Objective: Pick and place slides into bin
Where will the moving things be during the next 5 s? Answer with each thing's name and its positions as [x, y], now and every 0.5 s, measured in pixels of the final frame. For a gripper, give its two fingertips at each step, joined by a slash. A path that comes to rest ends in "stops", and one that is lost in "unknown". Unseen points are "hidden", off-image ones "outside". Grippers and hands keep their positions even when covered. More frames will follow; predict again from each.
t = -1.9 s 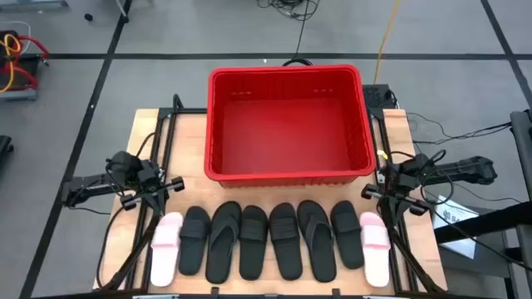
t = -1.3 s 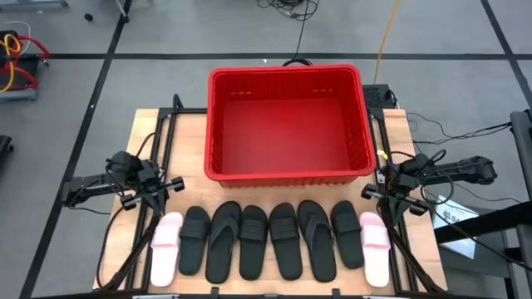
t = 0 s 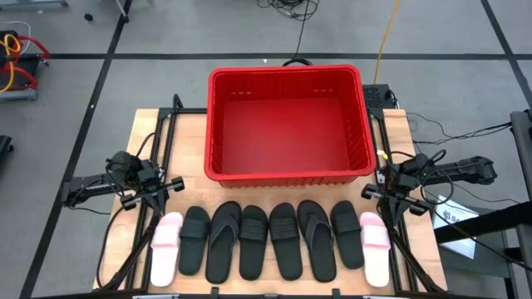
robot's left gripper: [162, 216]/[160, 217] [162, 216]/[160, 217] [162, 216]/[160, 217] [162, 216]/[160, 217] [163, 216]/[161, 216] [175, 196]/[174, 197] [185, 185]/[184, 187] [187, 185]/[186, 187] [171, 197]/[171, 198] [174, 192]/[173, 193] [173, 186]/[173, 188]
robot's right gripper: [394, 225]/[394, 225] [396, 220]/[396, 220] [372, 192]/[372, 192] [364, 158]/[364, 158] [352, 144]/[352, 144] [352, 149]/[352, 149] stops

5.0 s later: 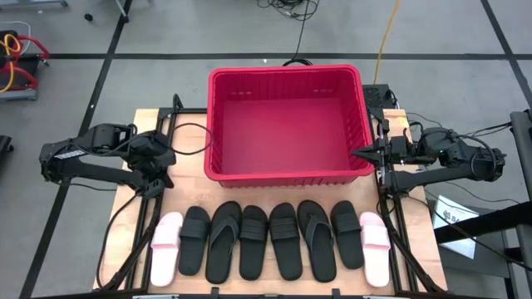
robot's left gripper: [173, 186]/[173, 188] [171, 183]/[172, 187] [169, 200]/[168, 204] [174, 213]/[172, 217] [171, 221]/[170, 225] [175, 225]/[175, 229] [174, 226]/[173, 230] [170, 229]/[169, 233] [170, 233]/[170, 235] stops

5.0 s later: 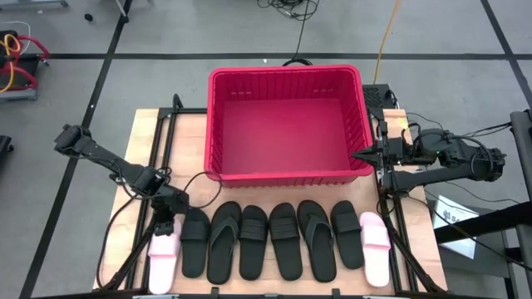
pink slide: [165, 254] [165, 243] [165, 234] [165, 229] [166, 226] [167, 224] [172, 217] stops
robot's left gripper: [168, 236]/[168, 236] [167, 228]/[167, 228] [164, 219]/[164, 219] [168, 214]/[168, 214] [169, 213]/[169, 213] [170, 211]/[170, 211] [177, 201]/[177, 201] [171, 209]/[171, 209] [172, 203]/[172, 210] [174, 202]/[174, 210] [176, 205]/[175, 214]

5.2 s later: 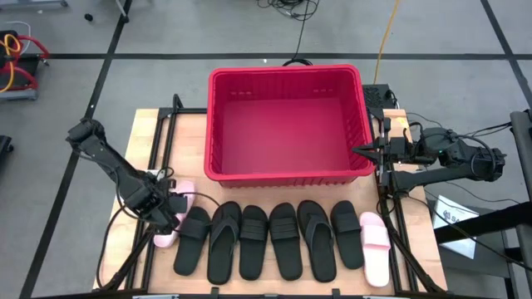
pink slide: [174, 213] [174, 213] [175, 213] [175, 213] [174, 214] [176, 213] [184, 193] [199, 147] [220, 106] [242, 100] [250, 111]
robot's left gripper: [176, 206]/[176, 214] [175, 199]/[176, 207] [175, 199]/[176, 206] [177, 201]/[177, 201] [174, 202]/[174, 202] [181, 201]/[181, 201] [188, 179]/[188, 179] [198, 132]/[198, 132] [212, 84]/[212, 84] [244, 87]/[244, 87] [246, 97]/[246, 97]

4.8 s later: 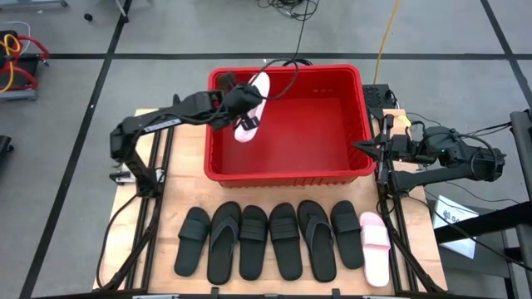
pink slide: [252, 107] [247, 117] [242, 123] [236, 130] [233, 133] [236, 135] stops
robot's left gripper: [248, 92]/[248, 92] [244, 105]/[244, 105] [242, 112]/[242, 112] [235, 120]/[235, 120] [236, 122]/[236, 122] [237, 123]/[238, 126] [237, 120]/[238, 126] [231, 106]/[235, 112] [216, 107]/[221, 113] [217, 113]/[222, 120] [218, 113]/[223, 120]
robot's right gripper: [352, 145]/[352, 145] [352, 145]/[352, 145] [352, 145]/[352, 145] [352, 145]/[352, 145] [352, 145]/[352, 145] [352, 145]/[352, 145] [352, 145]/[352, 145] [354, 138]/[354, 138] [358, 142]/[358, 142] [373, 192]/[373, 192] [384, 219]/[384, 219]

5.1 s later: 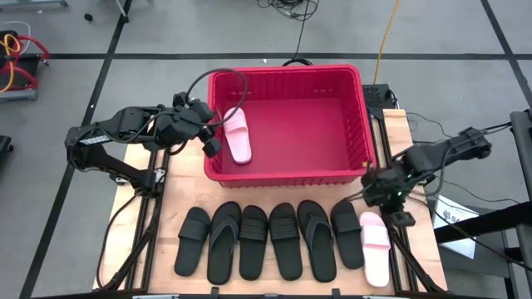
robot's right gripper: [385, 222]/[385, 222] [380, 238]/[380, 238] [382, 246]/[382, 246] [387, 255]/[387, 255] [385, 255]/[383, 250] [379, 249]/[378, 241] [378, 244]/[378, 238] [376, 246]/[376, 244] [370, 238]/[370, 238] [371, 227]/[371, 224] [378, 240]/[377, 233]

